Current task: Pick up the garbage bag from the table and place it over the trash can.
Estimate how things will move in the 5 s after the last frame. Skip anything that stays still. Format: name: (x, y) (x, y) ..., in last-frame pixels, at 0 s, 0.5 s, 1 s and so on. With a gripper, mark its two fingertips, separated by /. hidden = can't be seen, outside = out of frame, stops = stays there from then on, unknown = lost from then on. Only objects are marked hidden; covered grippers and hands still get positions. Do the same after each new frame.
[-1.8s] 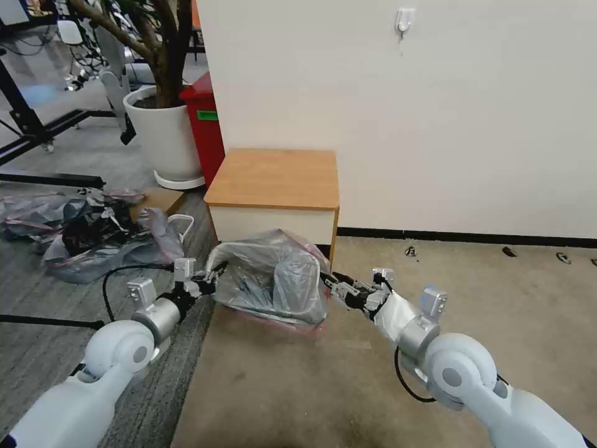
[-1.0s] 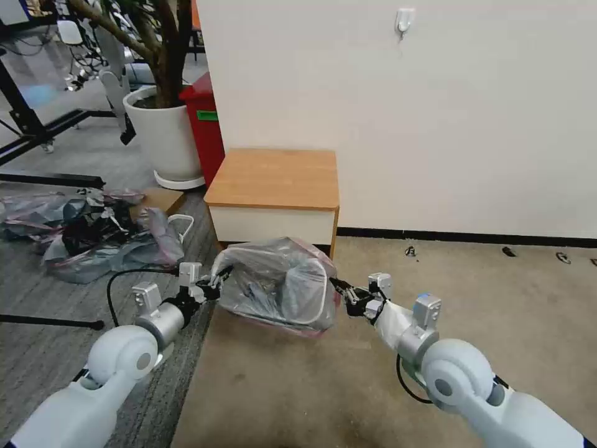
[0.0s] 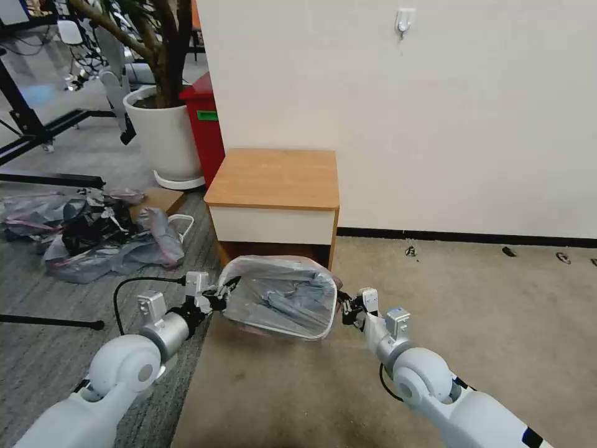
gray plastic garbage bag: (279, 297) (277, 291) (269, 287) (269, 287) (278, 293) (289, 302) (301, 312) (308, 316) (314, 317) (319, 318) (322, 318)
white rectangular trash can: (278, 298) (273, 294) (266, 290) (267, 289) (277, 295) (288, 304) (299, 313) (306, 317) (312, 319) (317, 320) (320, 319)
robot's left gripper: (238, 278)/(239, 278) (235, 275)/(236, 275) (225, 273)/(226, 273) (226, 271)/(227, 271) (243, 273)/(243, 273) (261, 283)/(262, 284) (263, 286)/(264, 286) (268, 286)/(269, 287) (272, 287)/(273, 288) stops
robot's right gripper: (337, 291)/(337, 291) (351, 287)/(340, 290) (385, 271)/(354, 283) (351, 257)/(332, 276) (318, 290)/(318, 290) (310, 311)/(310, 311) (308, 309)/(308, 309) (307, 308)/(307, 308) (313, 311)/(313, 311) stops

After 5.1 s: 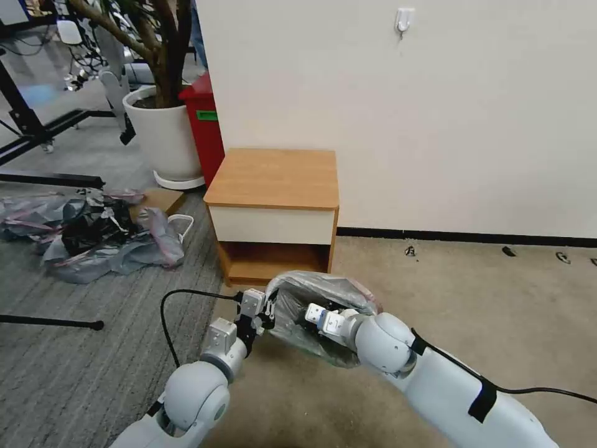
gray plastic garbage bag: (323, 317) (325, 317) (326, 319) (327, 323) (322, 315) (320, 316) (319, 316) (316, 316) (311, 315) stops
white rectangular trash can: (320, 319) (322, 319) (324, 321) (325, 326) (319, 318) (318, 319) (317, 319) (315, 319) (310, 317) (305, 312) (306, 315)
robot's left gripper: (277, 288)/(278, 288) (279, 287)/(279, 288) (280, 288)/(281, 289) (281, 290)/(282, 291) (275, 286)/(276, 287) (274, 287)/(275, 287) (276, 289)/(277, 289) (272, 291)/(273, 291) (267, 291)/(268, 291) (262, 288)/(263, 288) (258, 306)/(259, 305)
robot's right gripper: (312, 313)/(312, 313) (312, 313)/(312, 314) (314, 314)/(314, 314) (317, 316)/(317, 316) (316, 313)/(316, 313) (309, 312)/(309, 312) (301, 309)/(300, 310) (300, 308)/(300, 308) (300, 310)/(300, 310) (306, 308)/(306, 308) (350, 225)/(344, 229)

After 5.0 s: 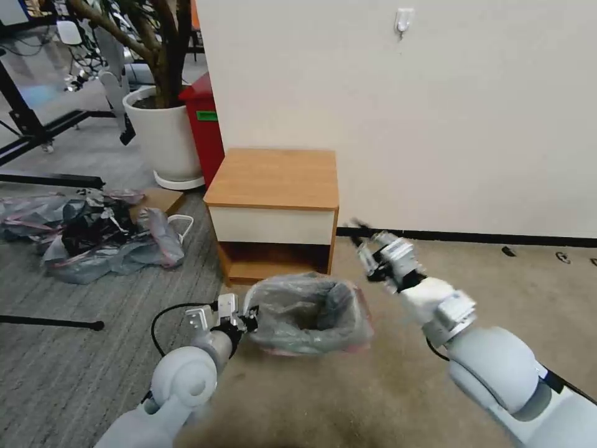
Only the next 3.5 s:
gray plastic garbage bag: (310, 315) (311, 324) (313, 333) (315, 332) (317, 330) stops
white rectangular trash can: (306, 316) (308, 326) (310, 336) (312, 336) stops
robot's left gripper: (257, 309)/(258, 309) (262, 325)/(263, 325) (256, 329)/(268, 327) (239, 323)/(269, 320) (196, 273)/(236, 272) (152, 285)/(198, 281) (154, 292)/(199, 287) (154, 291)/(200, 287)
robot's right gripper: (357, 219)/(349, 224) (393, 209)/(360, 224) (403, 214)/(357, 234) (413, 215)/(367, 232) (440, 218)/(390, 229) (428, 253)/(383, 263) (455, 265)/(407, 270) (455, 265)/(407, 270)

